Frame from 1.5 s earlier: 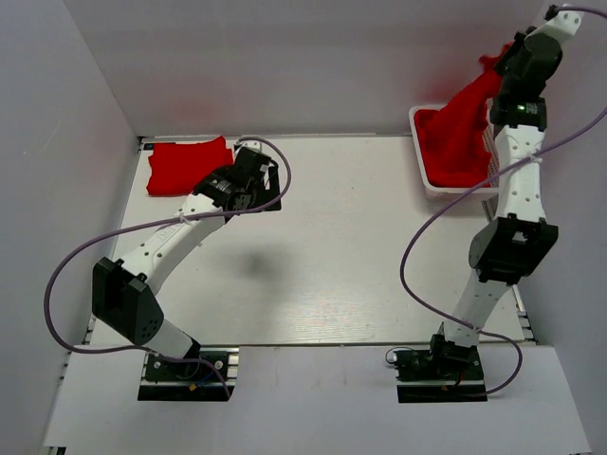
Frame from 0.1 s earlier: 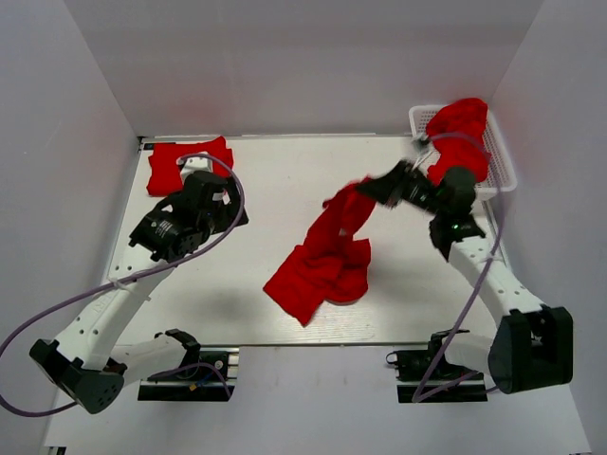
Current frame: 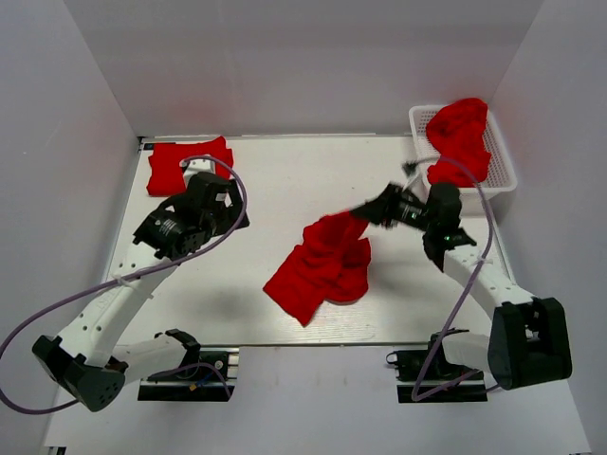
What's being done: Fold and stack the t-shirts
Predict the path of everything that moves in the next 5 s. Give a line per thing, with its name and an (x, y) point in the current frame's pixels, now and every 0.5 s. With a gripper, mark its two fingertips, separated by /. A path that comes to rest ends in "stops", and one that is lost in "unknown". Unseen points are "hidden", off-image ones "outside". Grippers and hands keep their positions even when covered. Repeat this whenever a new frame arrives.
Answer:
red t-shirt: (322, 266) (324, 266) (325, 265) (325, 265) (327, 265) (330, 262) (334, 258) (337, 252) (340, 247) (322, 197) (328, 202)
robot's left gripper: (207, 223)/(241, 214) (222, 254)/(255, 250) (263, 264)/(293, 271) (307, 302)/(332, 323) (290, 307)/(313, 323) (292, 294)/(292, 294) (284, 275)/(284, 275) (282, 272)/(282, 272) (266, 225)/(266, 225) (174, 136)/(174, 136) (66, 83)/(66, 83)
robot's right gripper: (350, 208)/(356, 208) (371, 222)/(395, 227) (385, 240)/(412, 246) (388, 241)/(416, 247) (385, 241)/(413, 247) (375, 248)/(402, 248) (364, 258)/(390, 256) (373, 245)/(374, 245) (399, 192)/(399, 192) (489, 107)/(489, 107) outside

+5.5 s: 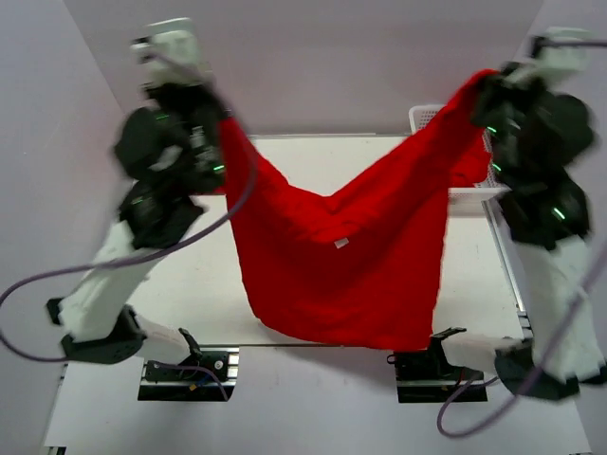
red t-shirt: (348, 242) (338, 137) (307, 212) (308, 232) (308, 234) (308, 234) (307, 238) (342, 244) (355, 250) (356, 256) (345, 263)
robot's left gripper: (194, 64)/(194, 64) (211, 18)/(211, 18) (196, 179)/(196, 179) (199, 285)/(210, 281) (202, 254)/(234, 242) (257, 258)/(287, 256) (247, 279)/(276, 270) (271, 238)/(299, 234) (268, 242)/(297, 243) (279, 249)/(307, 251) (263, 272)/(291, 270)
robot's right gripper: (489, 73)/(489, 73) (466, 35)/(466, 35) (421, 211)/(421, 211) (411, 265)/(444, 273) (389, 230)/(421, 234) (343, 186)/(370, 185) (344, 216)/(369, 218) (362, 278)/(386, 288) (351, 290)/(378, 293) (352, 216)/(380, 222) (367, 250)/(394, 258)

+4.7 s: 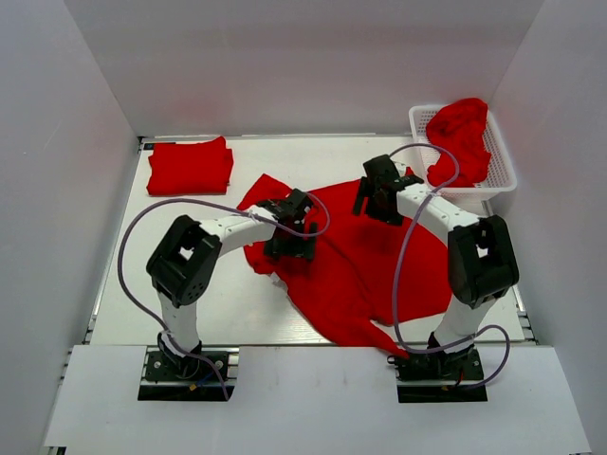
red t-shirt: (357, 258) (338, 266) (320, 274) (311, 278) stops
robot's left gripper: (279, 258)/(308, 261) (243, 288)/(273, 282) (210, 272)/(241, 261) (188, 223)/(214, 211) (191, 210)/(216, 200) (190, 213)/(214, 203) (206, 211)/(206, 211) (207, 212)/(207, 212) (208, 198)/(208, 198) stops
robot's right gripper: (359, 215)/(387, 222) (360, 260)/(388, 268) (341, 280)/(369, 284) (347, 205)/(376, 212) (357, 192)/(384, 200) (358, 190)/(385, 198) (356, 191)/(383, 199) (354, 188)/(380, 194) (356, 187)/(381, 193) (356, 191)/(381, 197) (365, 196)/(377, 200)

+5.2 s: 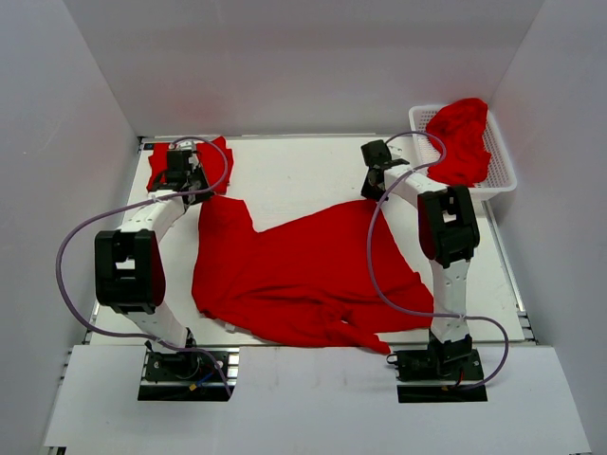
red t-shirt: (311, 278) (311, 278) (309, 225) (308, 172) (338, 182) (326, 212) (314, 242) (309, 260) (309, 268) (310, 276) (311, 282)
robot's left gripper: (209, 193)/(209, 193) (212, 188)/(212, 188) (190, 120)/(190, 120) (109, 48)/(109, 48) outside outside (204, 113)/(204, 113) (234, 134)/(234, 134) (238, 143)/(238, 143) (231, 181)/(231, 181) (235, 236)/(235, 236)
robot's right gripper: (370, 198)/(374, 199) (374, 192)/(374, 192) (403, 124)/(403, 124) (485, 84)/(485, 84) outside (559, 131)/(559, 131) (432, 173)/(432, 173) (410, 166)/(410, 166) (413, 164)/(413, 164) (427, 177)/(427, 177) (430, 215)/(430, 215)

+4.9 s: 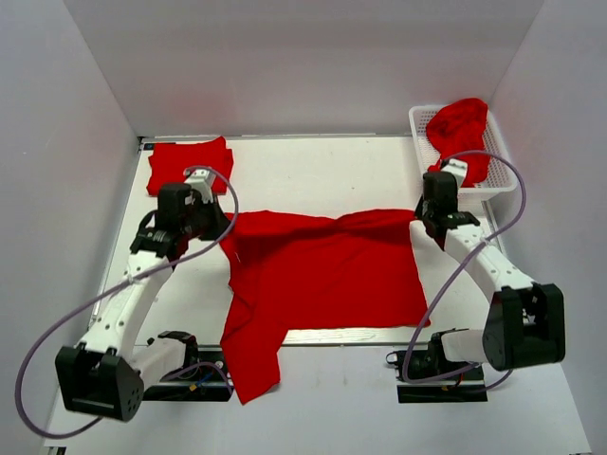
red t-shirt: (311, 282) (311, 282) (310, 283) (310, 283) (310, 283) (310, 283) (311, 279) (298, 221) (288, 205) (294, 255) (302, 289)
robot's left gripper: (234, 225)/(234, 225) (238, 273)/(240, 273) (215, 263)/(243, 252) (212, 237)/(239, 225) (213, 232)/(236, 222) (223, 223)/(232, 220) (228, 219)/(228, 219) (189, 154)/(189, 154) (112, 124)/(112, 124) (69, 151)/(69, 151) (208, 226)/(208, 226)
robot's right gripper: (428, 208)/(428, 208) (426, 239)/(426, 239) (412, 241)/(440, 252) (404, 218)/(427, 225) (400, 218)/(420, 224) (401, 227)/(414, 232) (408, 227)/(408, 227) (436, 183)/(436, 183) (482, 141)/(482, 141) (499, 169)/(499, 169) (419, 231)/(419, 231)

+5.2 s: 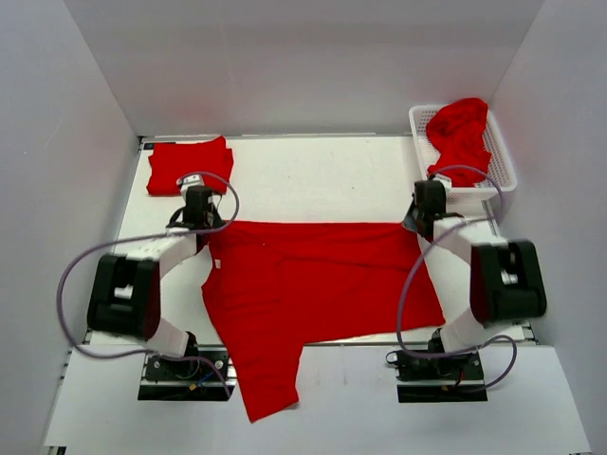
red t-shirt: (307, 291) (312, 262) (313, 256) stops
robot's left gripper: (214, 221)/(214, 221) (223, 202)/(223, 202) (209, 199)/(234, 189) (209, 188)/(237, 178) (237, 248)/(265, 245) (265, 340)/(294, 351) (256, 365)/(285, 379) (259, 364)/(287, 374) (276, 369)/(276, 369) (280, 343)/(280, 343) (282, 336)/(282, 336)
robot's right gripper: (412, 222)/(412, 222) (406, 192)/(406, 192) (388, 184)/(413, 192) (385, 181)/(410, 188) (393, 220)/(421, 229) (406, 242)/(434, 253) (408, 244)/(437, 255) (409, 243)/(438, 254) (411, 243)/(440, 255) (419, 257)/(446, 272) (415, 262)/(441, 278)

